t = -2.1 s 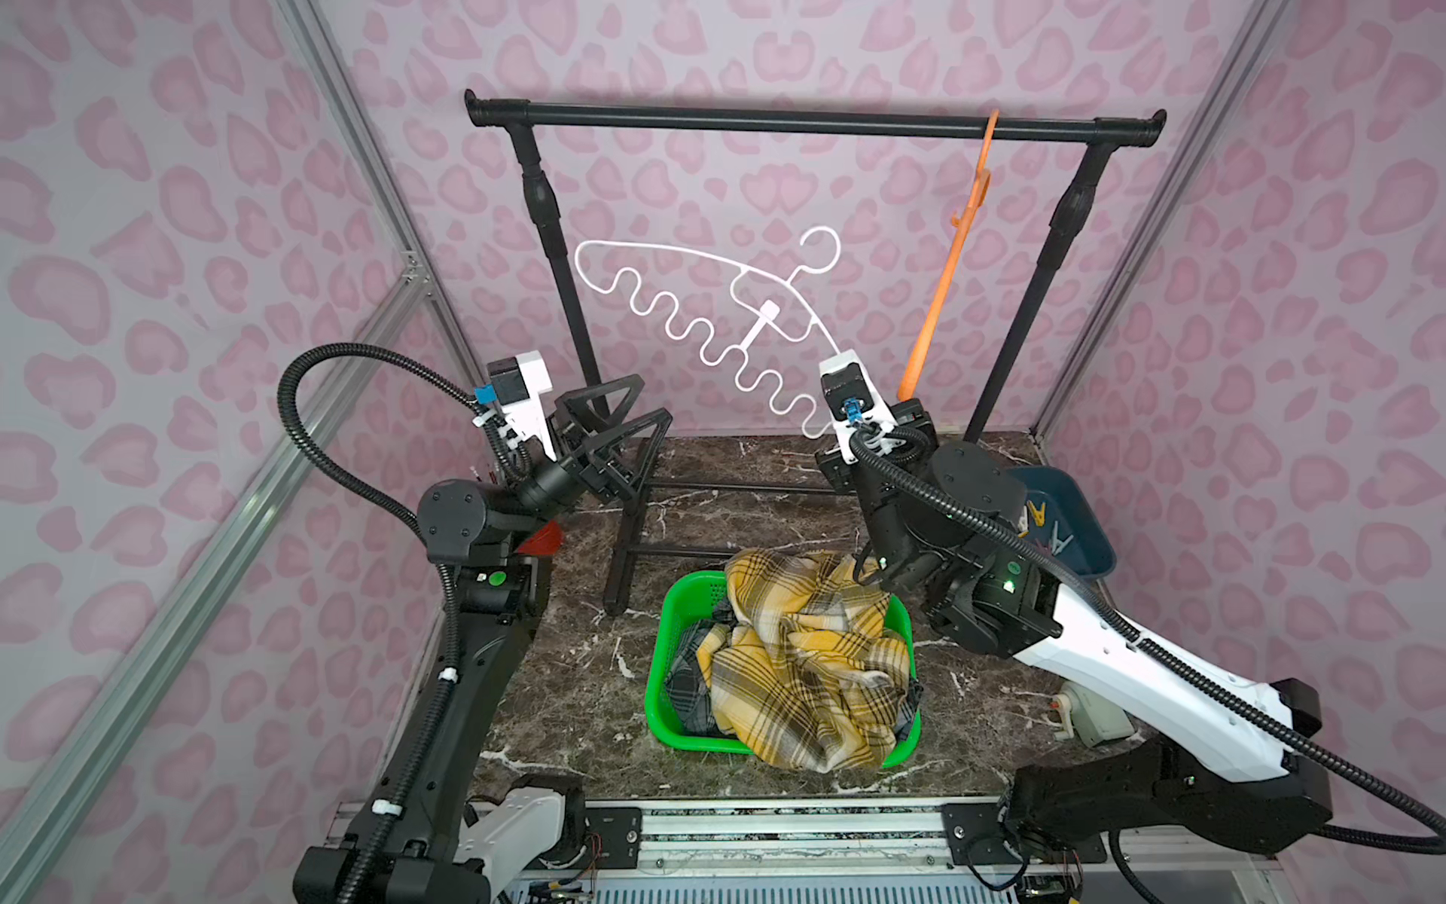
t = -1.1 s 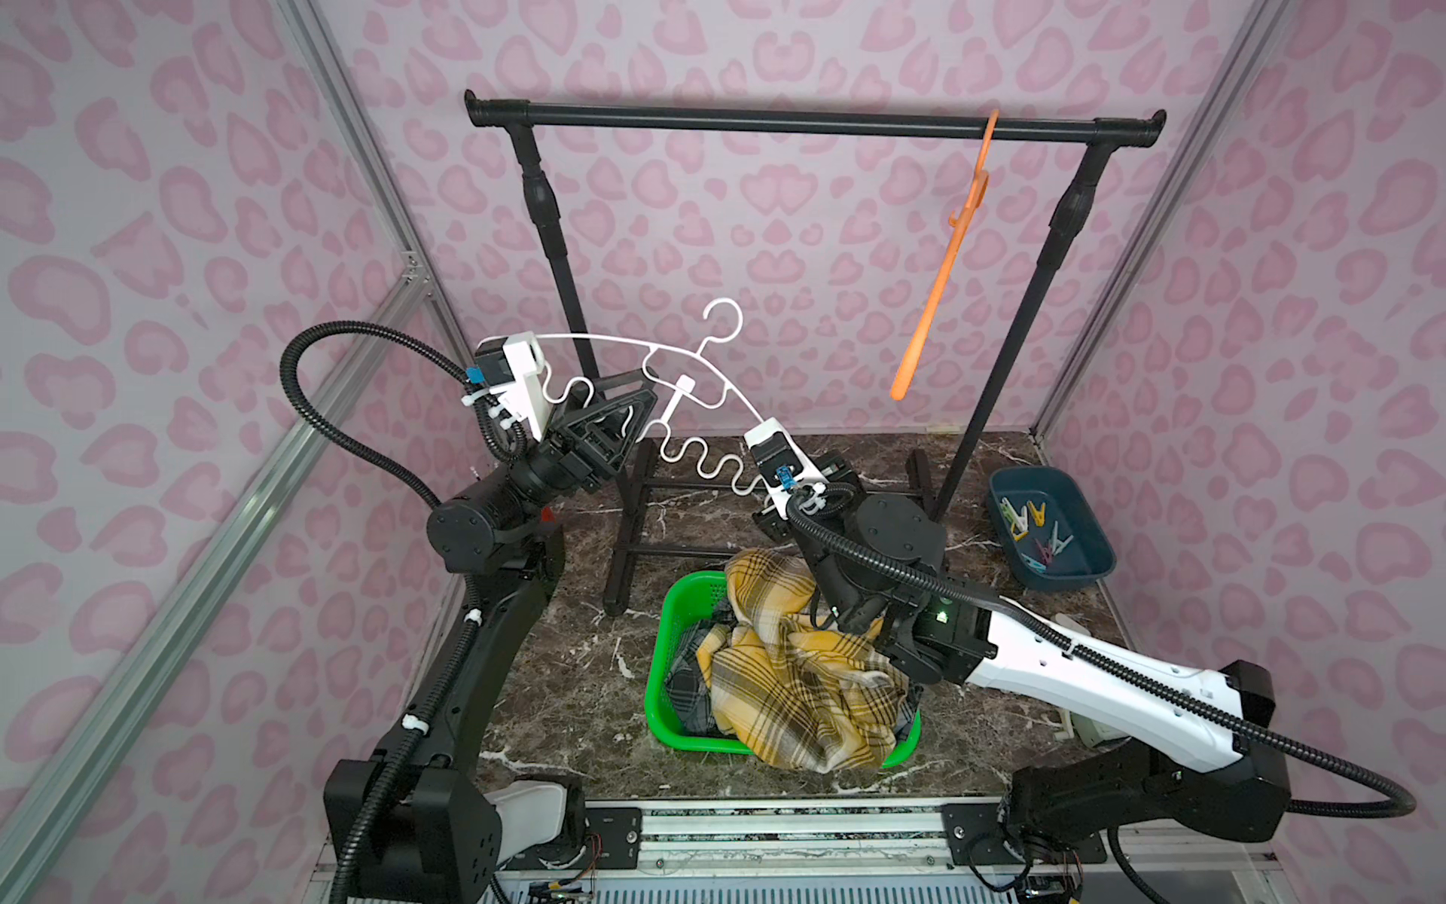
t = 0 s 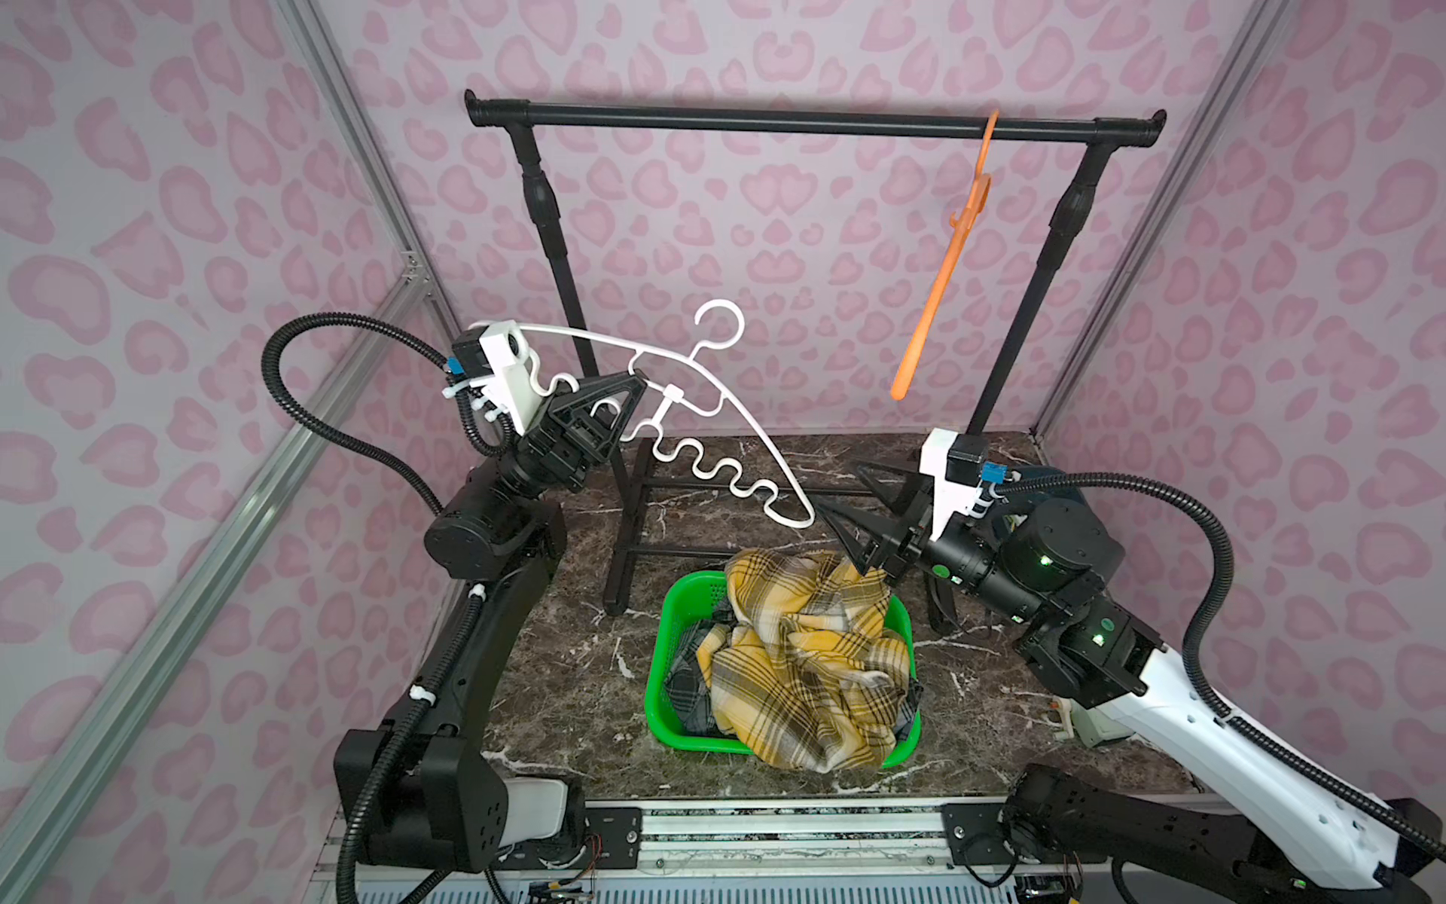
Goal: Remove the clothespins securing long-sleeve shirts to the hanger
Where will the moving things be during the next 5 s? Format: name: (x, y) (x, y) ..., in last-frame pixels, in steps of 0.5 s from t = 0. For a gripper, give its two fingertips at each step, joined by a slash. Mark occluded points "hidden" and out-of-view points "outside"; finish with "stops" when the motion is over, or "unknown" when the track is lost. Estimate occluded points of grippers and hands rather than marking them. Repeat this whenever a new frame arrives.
white wavy hanger: (657, 405) (654, 402) (651, 395) (648, 391) (643, 389) (669, 362) (742, 301) (773, 260) (859, 215) (843, 233) (856, 215)
robot's left gripper: (643, 378)/(642, 383) (635, 375)/(634, 380) (633, 373)/(632, 378) (628, 368)/(627, 373) (625, 367)/(624, 372) (626, 359)/(623, 366) (607, 340)/(608, 381) (543, 334)/(576, 340) (500, 361)/(559, 354) (500, 371)/(561, 365) (503, 374)/(564, 369)
robot's right gripper: (818, 500)/(846, 463) (826, 511)/(831, 475) (805, 535)/(810, 493) (770, 512)/(777, 481) (758, 490)/(761, 478) (764, 476)/(764, 473) (863, 416)/(865, 414) (831, 364)/(835, 363) (898, 305)/(901, 304) (879, 310)/(882, 310) (891, 300)/(895, 299)

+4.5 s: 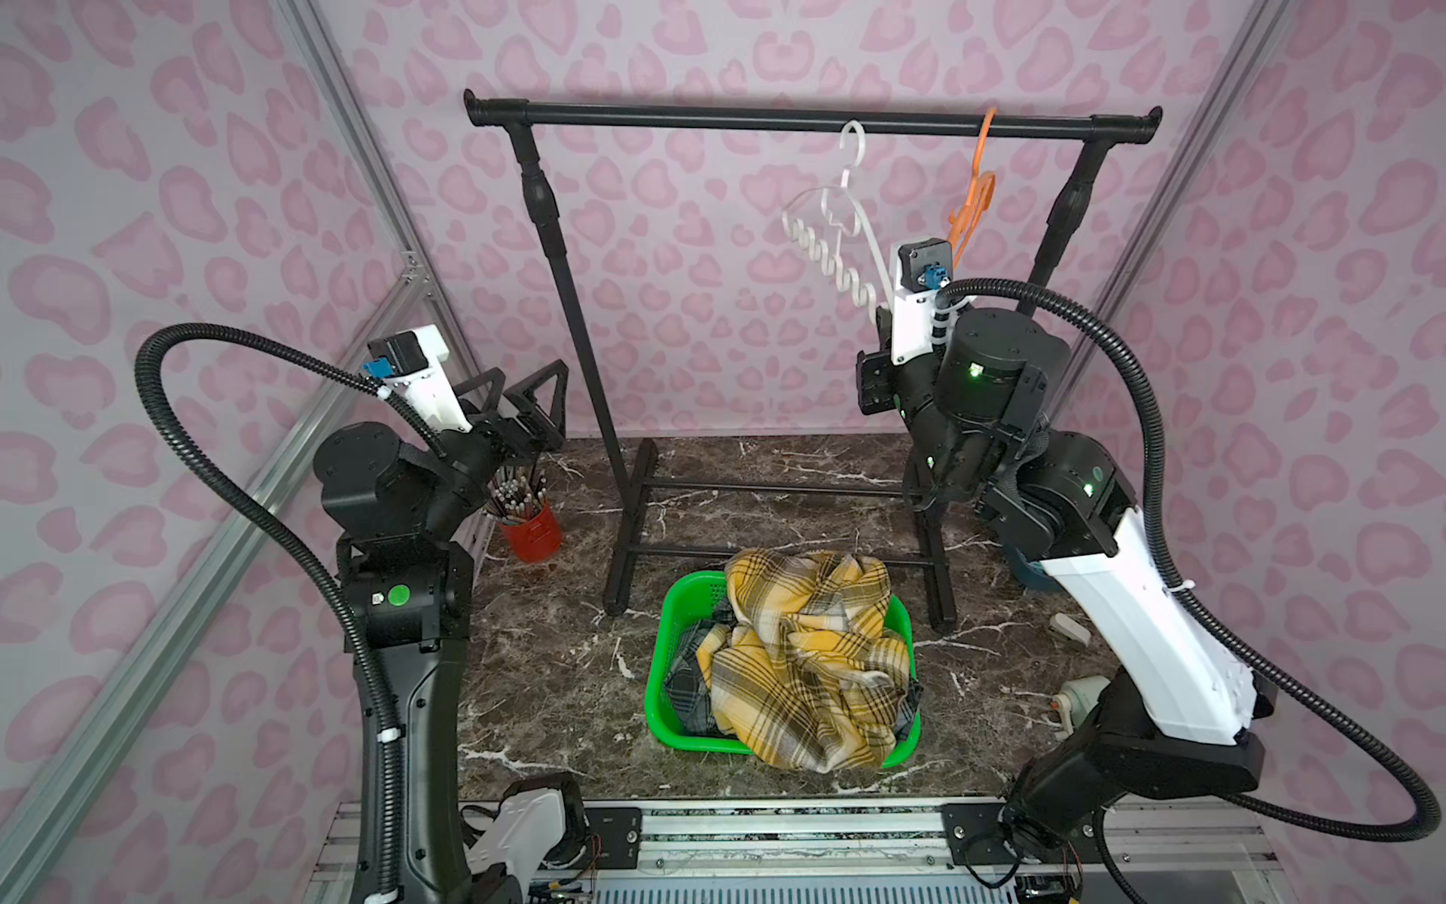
white wavy hanger: (843, 233) (856, 215) (869, 197) (865, 196) (853, 207) stops
orange hanger: (953, 251) (951, 247) (948, 243) (951, 242) (962, 242) (972, 242) stops
robot's left gripper: (500, 371)/(561, 365) (503, 374)/(564, 369) (506, 376)/(566, 371) (509, 377)/(569, 373) (512, 381)/(571, 377) (507, 382)/(568, 376) (499, 417)/(564, 409) (515, 459)/(577, 451) (520, 508)/(581, 501) (526, 539)/(584, 529) (554, 555)/(609, 550)
robot's right gripper: (879, 310)/(882, 310) (891, 300)/(895, 299) (896, 280)/(899, 279) (887, 283)/(890, 283) (869, 297)/(876, 295) (825, 349)/(914, 322) (939, 397)/(1036, 381) (984, 502)/(1055, 510) (974, 565)/(1034, 576) (947, 558)/(1006, 560) (945, 552)/(1004, 553)

